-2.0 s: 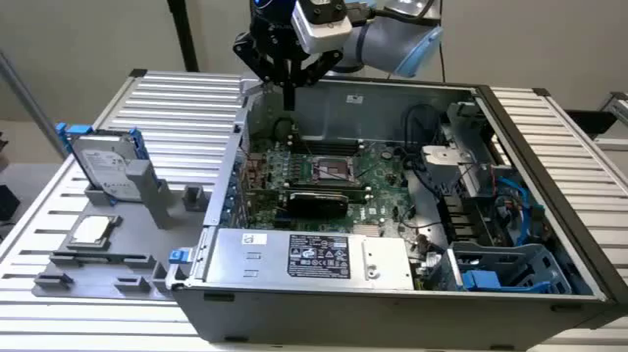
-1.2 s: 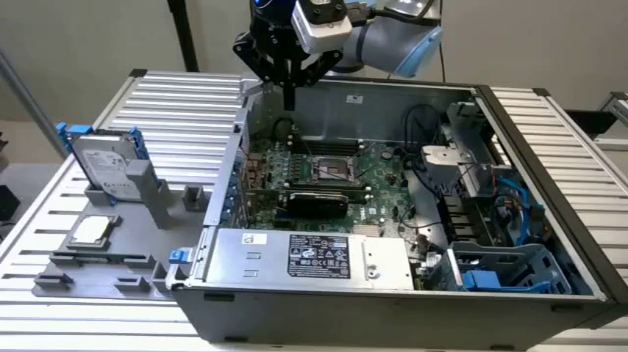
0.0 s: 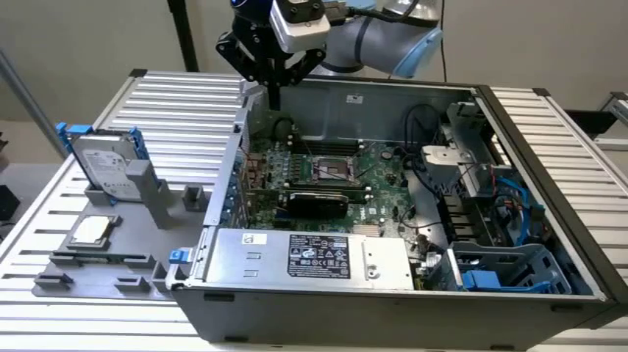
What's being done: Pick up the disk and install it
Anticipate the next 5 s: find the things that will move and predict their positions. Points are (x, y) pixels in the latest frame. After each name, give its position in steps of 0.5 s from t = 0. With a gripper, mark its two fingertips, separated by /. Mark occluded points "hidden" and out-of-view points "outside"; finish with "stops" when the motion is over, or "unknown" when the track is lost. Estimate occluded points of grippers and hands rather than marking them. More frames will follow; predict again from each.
gripper: (283, 107)/(283, 107) (266, 106)/(266, 106) (249, 106)/(249, 106) (232, 105)/(232, 105) (215, 105)/(215, 105) (198, 104)/(198, 104) (180, 104)/(180, 104) (163, 103)/(163, 103) (145, 103)/(145, 103) (127, 104)/(127, 104) (110, 105)/(110, 105)

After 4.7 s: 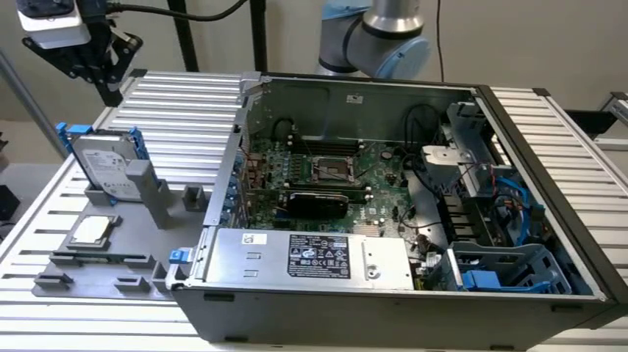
gripper: (121, 104)/(121, 104) (103, 105)/(103, 105) (86, 106)/(86, 106) (73, 107)/(73, 107) stops

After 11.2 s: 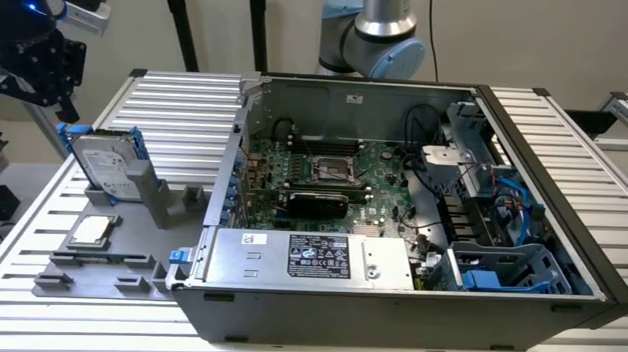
gripper: (73, 121)/(73, 121) (76, 122)/(76, 122) (78, 121)/(78, 121) (78, 121)/(78, 121) (79, 120)/(79, 120) (79, 118)/(79, 118) (88, 93)/(59, 130) (88, 95)/(59, 131) (90, 99)/(61, 135) (91, 103)/(63, 140) (92, 108)/(64, 144)

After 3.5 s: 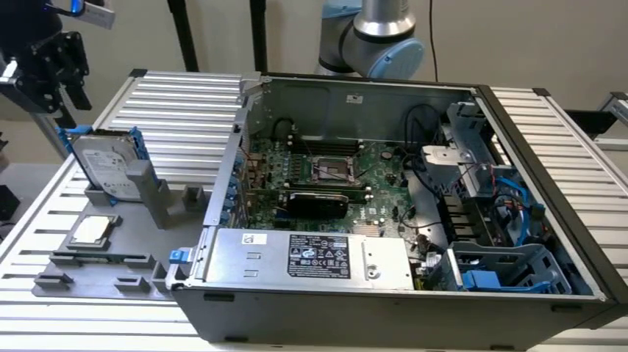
gripper: (88, 95)/(59, 131) (90, 99)/(61, 135) (91, 103)/(63, 140) (92, 108)/(64, 144) (93, 113)/(66, 150) (95, 118)/(69, 155) (97, 123)/(72, 160) (99, 127)/(74, 165) (101, 130)/(76, 167) (101, 130)/(76, 168) (92, 154)/(92, 154)

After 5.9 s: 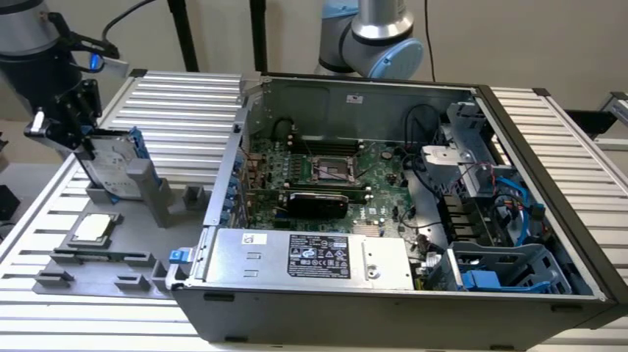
hard drive in blue caddy: (111, 162) (111, 163) (110, 165) (110, 165) (110, 165) (109, 164) (107, 158) (104, 151) (101, 141) (99, 130) (96, 121)
gripper: (92, 154)/(92, 154) (90, 156)/(90, 156) (90, 157)/(90, 157) (90, 157)/(90, 157) (90, 157)/(90, 157) (89, 156)/(89, 156) (87, 152)/(87, 152) (83, 144)/(83, 144) (77, 133)/(77, 133) (73, 120)/(73, 120) (69, 107)/(69, 107)

